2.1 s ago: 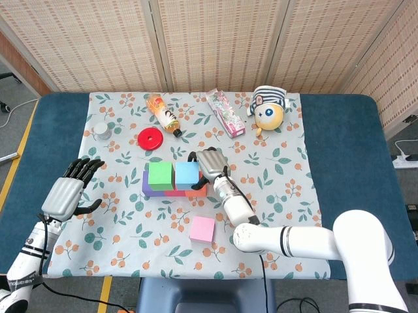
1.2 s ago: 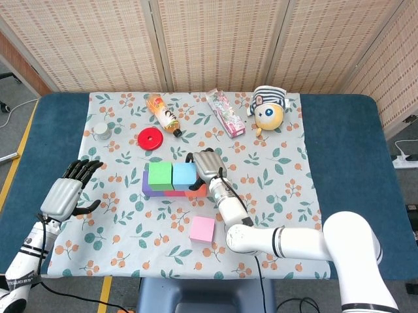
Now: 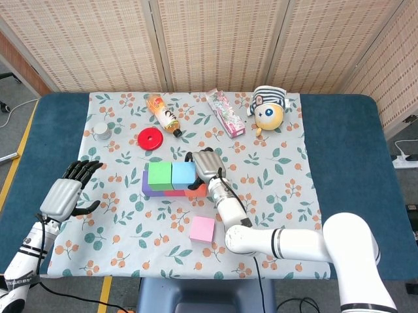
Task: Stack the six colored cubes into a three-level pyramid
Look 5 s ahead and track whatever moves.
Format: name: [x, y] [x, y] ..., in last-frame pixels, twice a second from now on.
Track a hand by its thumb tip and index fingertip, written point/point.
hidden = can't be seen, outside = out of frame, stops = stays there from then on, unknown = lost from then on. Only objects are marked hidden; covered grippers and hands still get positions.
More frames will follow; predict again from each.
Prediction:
right robot hand: [188, 188]/[185, 162] [187, 188]/[184, 162] [187, 188]/[182, 149] [189, 189]/[183, 147] [217, 186]/[207, 140] [236, 218]/[215, 175] [227, 244]/[204, 203] [212, 247]/[193, 206] [208, 247]/[190, 207] [206, 247]/[189, 207] [205, 243]/[189, 205]

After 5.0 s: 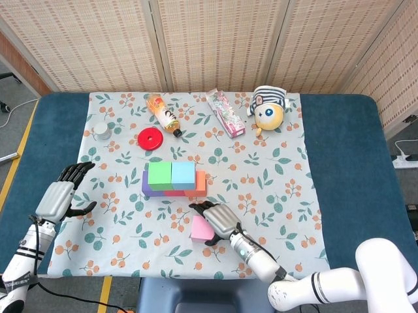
pink cube: [202, 230] [202, 229] [212, 217] [210, 197] [185, 178] [171, 170] [166, 169] stops
right robot hand: [205, 243]/[189, 205] [203, 243]/[191, 216] [214, 232]/[200, 204] [212, 212]/[196, 183] [188, 192]/[170, 164] [174, 183]/[157, 156] [170, 181]/[153, 154] [170, 179]/[154, 153] [170, 179]/[154, 153] [170, 177]/[148, 139] [172, 180]/[150, 142]

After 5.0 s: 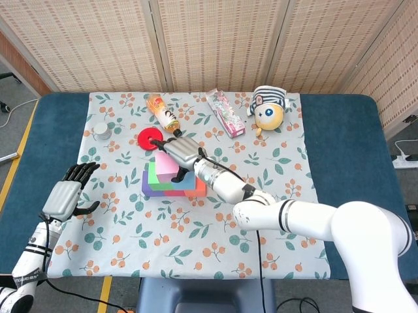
left robot hand: [99, 202]/[100, 165] [99, 202]/[101, 165] [103, 203]/[106, 166] [122, 205]/[131, 172] [134, 209]/[145, 176] [139, 208]/[149, 175] [139, 208]/[150, 174] [140, 208]/[150, 175] [139, 208]/[149, 175] [130, 208]/[140, 175] [122, 211]/[131, 177]
right robot hand: [172, 180]/[150, 142] [173, 182]/[152, 143] [190, 170]/[174, 128] [203, 170]/[193, 130] [198, 171]/[190, 134] [195, 171]/[187, 134] [195, 171]/[187, 135] [196, 174]/[187, 136] [198, 175]/[188, 137] [208, 175]/[199, 137] [217, 177]/[208, 140]

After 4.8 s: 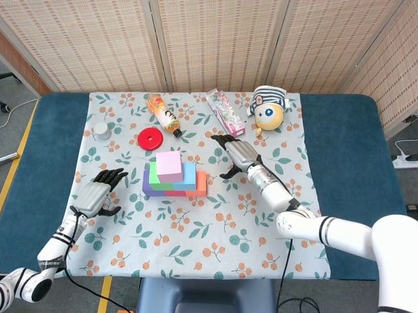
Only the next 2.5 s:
left robot hand: [120, 207]/[128, 173] [125, 217]/[135, 184] [130, 218]/[139, 186] [133, 219]/[142, 188] [133, 219]/[143, 188] [122, 209]/[130, 175]
right robot hand: [219, 175]/[210, 137] [214, 181]/[205, 145] [209, 183]/[199, 147] [206, 184]/[195, 148] [207, 184]/[196, 148] [214, 179]/[204, 142]

